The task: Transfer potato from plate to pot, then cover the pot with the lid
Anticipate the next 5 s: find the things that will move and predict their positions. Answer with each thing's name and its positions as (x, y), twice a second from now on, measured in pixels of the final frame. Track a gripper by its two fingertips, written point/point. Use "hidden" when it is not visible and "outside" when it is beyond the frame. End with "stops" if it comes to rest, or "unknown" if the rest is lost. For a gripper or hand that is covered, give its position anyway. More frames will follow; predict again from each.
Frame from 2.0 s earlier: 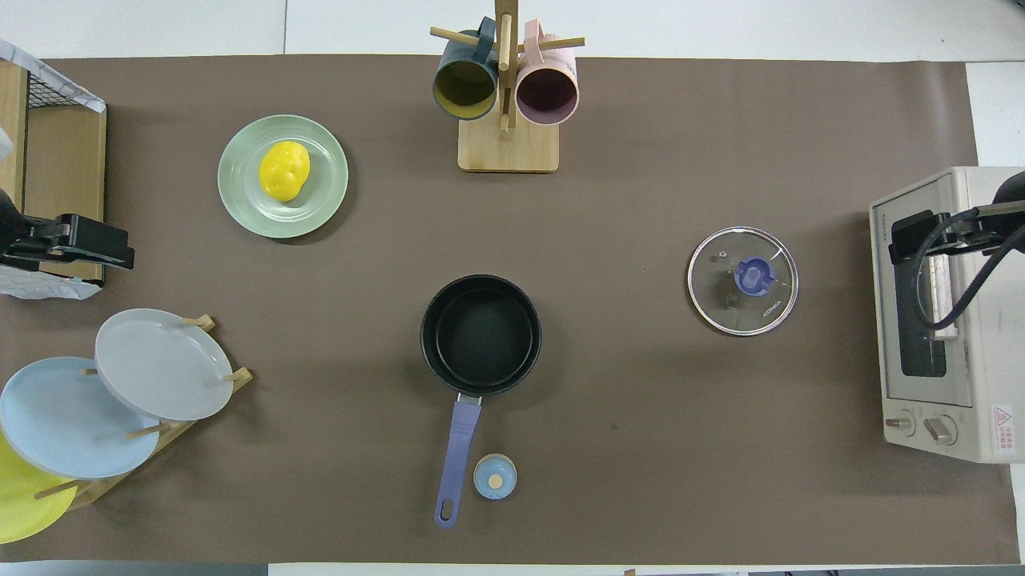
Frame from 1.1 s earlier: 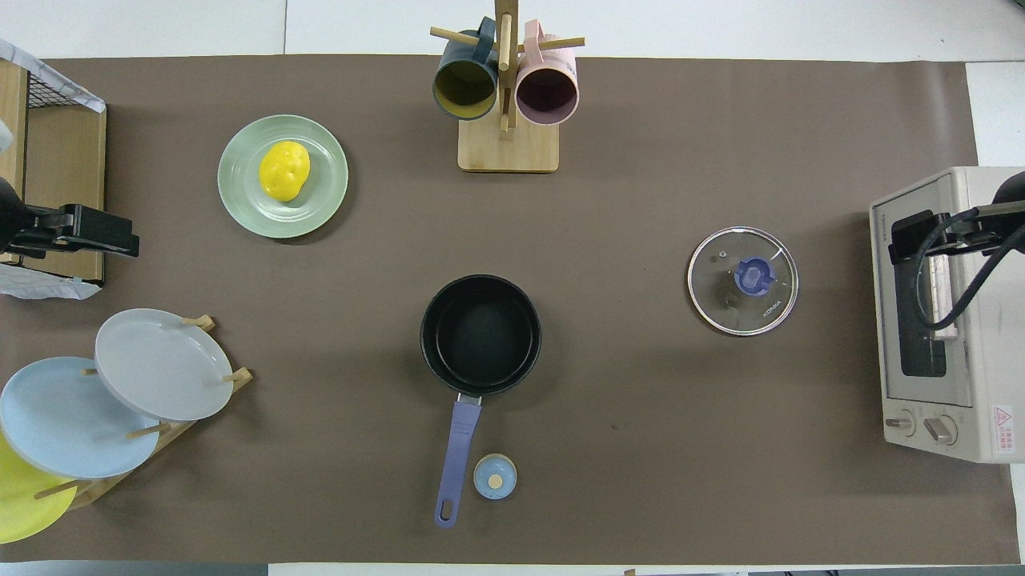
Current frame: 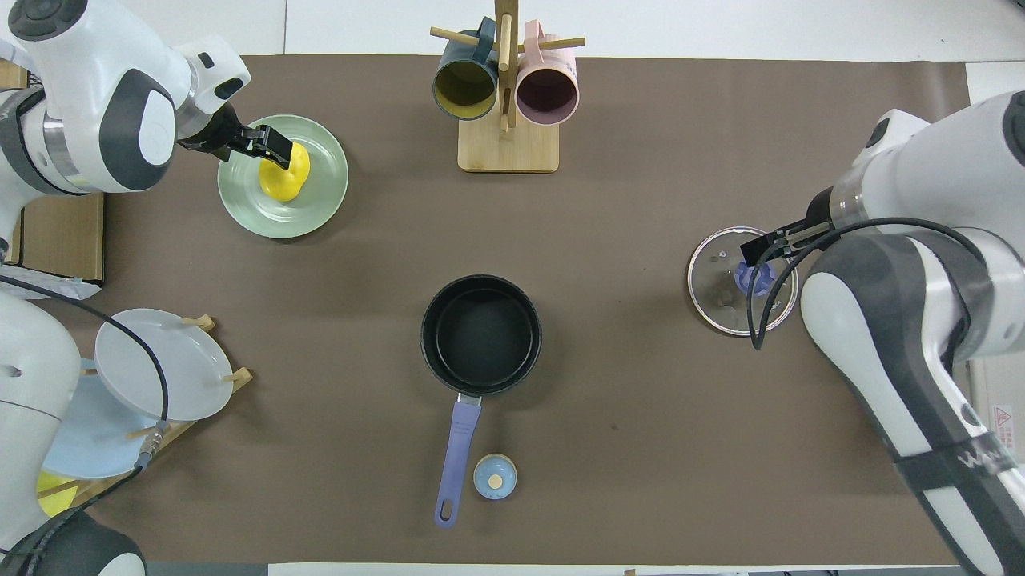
yellow potato: (285, 170) (285, 170) (285, 170) (280, 172) (298, 186) (437, 302) (470, 334) (480, 355) stops
glass lid with blue knob: (741, 282) (741, 282) (741, 282) (741, 282) (742, 282) (745, 278) (760, 257) (766, 264) (751, 271) (747, 272) (639, 282)
robot's left gripper: (290, 156)/(235, 149) (303, 155)/(249, 144) (311, 166)/(259, 155) (301, 166)/(264, 159) (318, 178)/(269, 186) (467, 283)/(421, 293) (492, 321)/(451, 328) (502, 340)/(463, 344) (508, 344)/(470, 348) (498, 320)/(438, 327) (312, 244)/(231, 253)
robot's right gripper: (798, 231)/(737, 251) (782, 253)/(726, 270) (776, 270)/(723, 286) (774, 272)/(727, 286) (768, 273)/(732, 285) (771, 264)/(734, 279) (816, 238)/(771, 259) (801, 248)/(755, 267) (788, 254)/(742, 274) (784, 256)/(737, 274) (719, 255)/(671, 271)

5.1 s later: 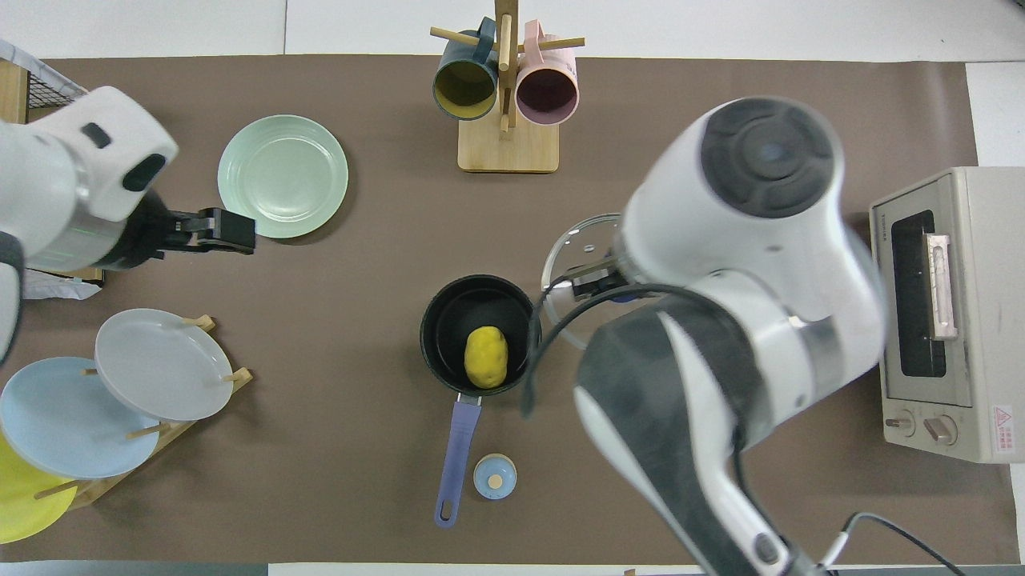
glass lid with blue knob: (613, 285) hidden hidden hidden hidden hidden hidden hidden hidden (479, 333) (479, 333)
robot's left gripper: (250, 240)/(168, 247) (129, 246)/(47, 249) (127, 258)/(43, 261) (93, 250)/(3, 253) (103, 256)/(15, 258) stops
robot's right gripper: (657, 270)/(608, 285) (496, 318)/(450, 329) (495, 320)/(451, 331) (495, 315)/(452, 325) (496, 318)/(453, 328) (503, 326)/(460, 336) (500, 331)/(456, 339) (498, 332)/(455, 339) (500, 331)/(455, 339) (526, 301)/(458, 309) (675, 243)/(594, 247)

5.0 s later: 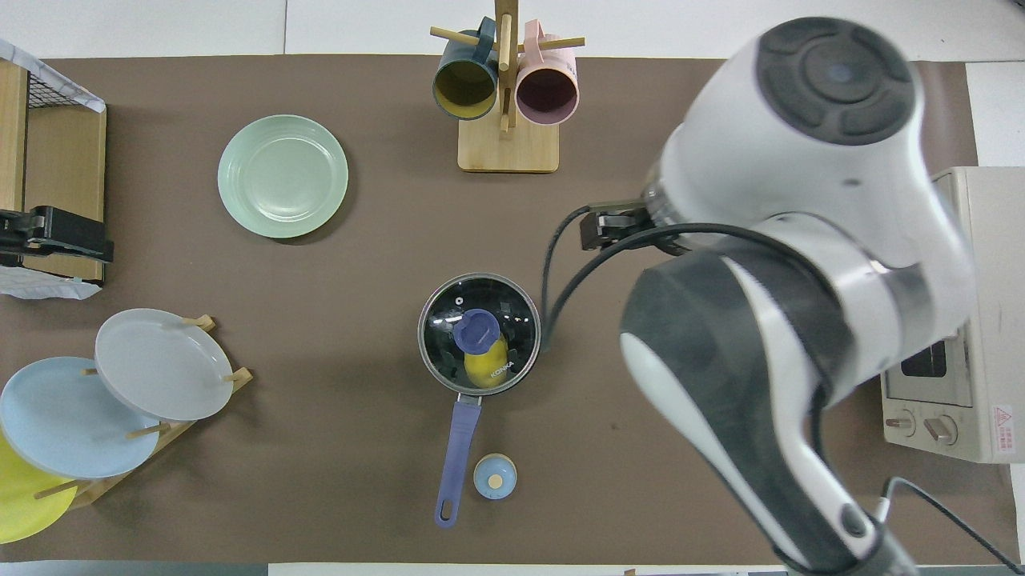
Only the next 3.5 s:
robot's right gripper: (689, 241)/(607, 245) (888, 240)/(798, 236) (915, 274)/(824, 279) (931, 262)/(844, 267) (940, 262)/(853, 265) (944, 262)/(856, 265) (945, 263)/(859, 264) (956, 264)/(869, 263)

